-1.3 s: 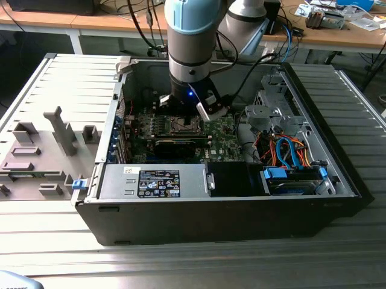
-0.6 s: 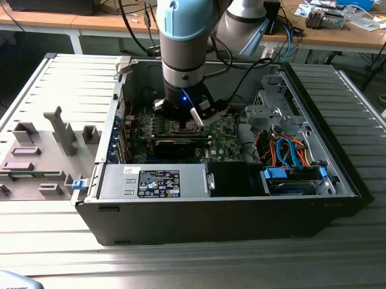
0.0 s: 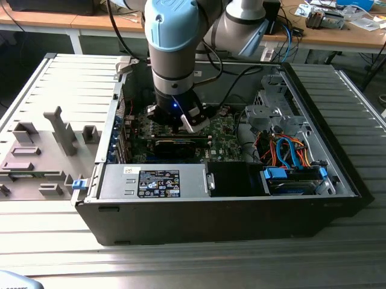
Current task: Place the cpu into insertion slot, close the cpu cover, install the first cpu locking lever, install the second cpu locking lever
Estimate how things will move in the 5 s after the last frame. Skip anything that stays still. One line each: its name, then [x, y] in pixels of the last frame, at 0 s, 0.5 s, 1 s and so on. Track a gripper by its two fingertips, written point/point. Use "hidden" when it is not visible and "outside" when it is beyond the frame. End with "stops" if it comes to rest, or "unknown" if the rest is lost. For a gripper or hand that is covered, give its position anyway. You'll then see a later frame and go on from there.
gripper: [177, 132]/[177, 132] [174, 135]/[174, 135] [173, 135]/[173, 135] [171, 135]/[171, 135] [170, 135]/[170, 135] [170, 135]/[170, 135] [170, 134]/[170, 134] [170, 131]/[170, 131] [178, 131]/[178, 131] [184, 131]/[184, 131] [187, 128]/[187, 128]

